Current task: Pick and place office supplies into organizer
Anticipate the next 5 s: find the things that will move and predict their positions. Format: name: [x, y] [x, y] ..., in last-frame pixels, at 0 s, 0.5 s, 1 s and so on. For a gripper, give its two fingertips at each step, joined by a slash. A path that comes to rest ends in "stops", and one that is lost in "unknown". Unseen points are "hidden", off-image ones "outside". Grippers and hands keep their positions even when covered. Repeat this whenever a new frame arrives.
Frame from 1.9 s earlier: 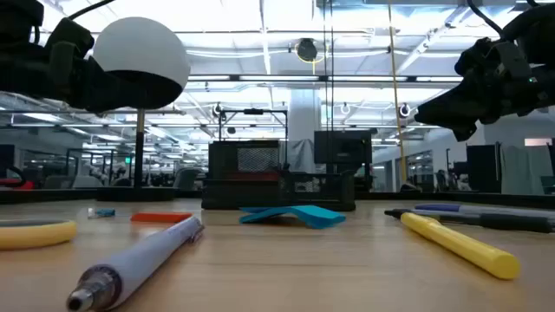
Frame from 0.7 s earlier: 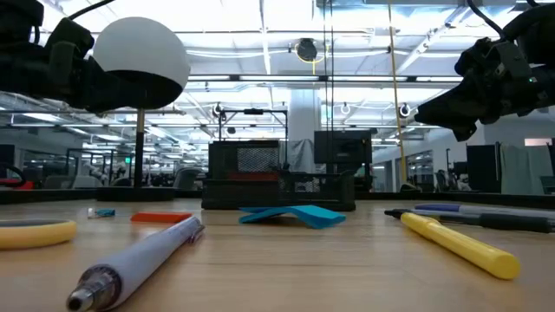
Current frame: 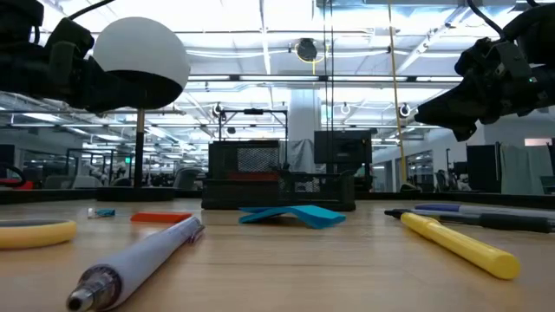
robot's left gripper: [148, 99]/[146, 93] [148, 99]/[146, 94] [148, 99]/[146, 93] [148, 99]/[146, 93] [148, 98]/[147, 92] [149, 87]/[148, 77] [149, 78]/[149, 65] [145, 22]/[143, 7] outside outside outside
robot's right gripper: [422, 118]/[419, 124] [422, 118]/[419, 124] [422, 118]/[419, 124] [422, 118]/[419, 124] [422, 117]/[419, 123] [416, 95]/[413, 102] [413, 68]/[410, 74] [415, 27]/[412, 35] outside outside outside

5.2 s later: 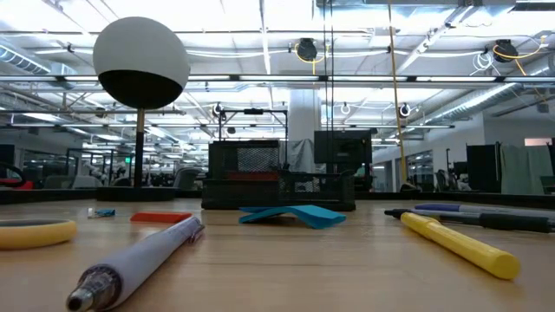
robot's right gripper: outside outside [375, 11]/[379, 14] [412, 41]/[415, 45] [416, 49]/[419, 52] [450, 92]/[453, 93] [457, 132]/[461, 132] [472, 165]/[476, 165] [495, 213]/[498, 211] [488, 212]/[491, 211] [483, 210]/[484, 210]

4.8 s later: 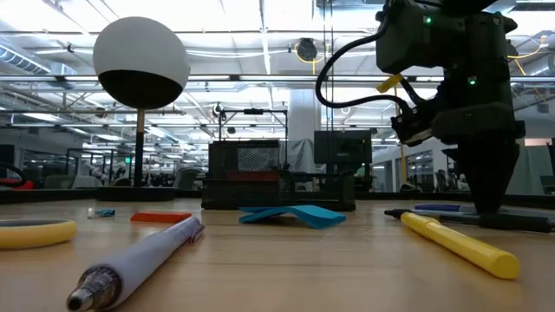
gray pen with purple cap: [487, 211] [486, 211] [482, 211] [425, 175] [336, 131] [283, 87] [269, 59] [275, 59] [279, 65] [274, 86] [269, 99]
robot's right gripper: [483, 211]/[485, 210] [482, 210]/[482, 210] [477, 202]/[477, 202] [418, 168]/[418, 168] [332, 125]/[332, 126] [283, 84]/[283, 85] [271, 63]/[272, 64] [281, 66]/[281, 67] [278, 73]/[278, 74] [276, 89]/[276, 89] [272, 100]/[273, 101]

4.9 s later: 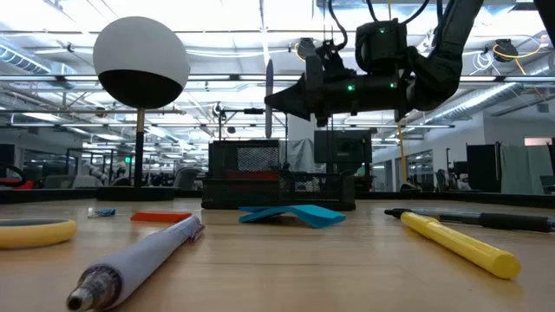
gray pen with purple cap: [269, 99] [269, 100] [264, 149] [249, 162] [241, 168] stops
robot's right gripper: [272, 100]/[273, 101] [271, 100]/[273, 102] [270, 99]/[273, 103] [271, 100]/[274, 104] [279, 118]/[282, 121] [290, 92]/[293, 96] [362, 110]/[365, 114] [438, 145]/[441, 149] [412, 148]/[416, 149] [423, 170]/[428, 170] [443, 169]/[447, 168]

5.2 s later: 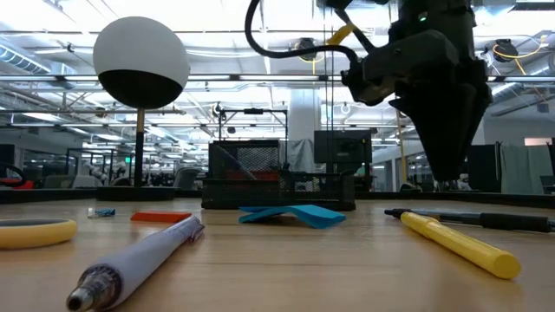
black pen: [475, 219] [475, 219] [472, 219] [463, 210] [454, 200] [428, 183] [332, 133] [275, 105] [265, 91] [265, 85] [259, 88]
robot's right gripper: [451, 169]/[455, 168] [462, 178]/[466, 177] [489, 220]/[493, 218] [494, 222]/[496, 221] [493, 217]/[493, 217] [430, 169]/[430, 169] [328, 122]/[328, 122] [275, 113]/[276, 113] [270, 95]/[270, 95] [268, 90]/[268, 90] [264, 97]/[264, 97]

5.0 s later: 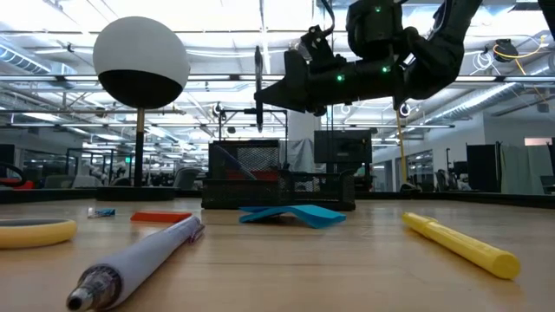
black pen: [259, 88] [259, 125] [245, 168] stops
robot's right gripper: [264, 97]/[264, 97] [262, 96]/[266, 98] [262, 96]/[266, 98] [265, 92]/[268, 93] [293, 79]/[291, 80] [342, 89]/[335, 90] [386, 89]/[373, 89] [405, 108]/[388, 107] [432, 147]/[411, 145] [444, 144]/[420, 143] [471, 184]/[442, 184]

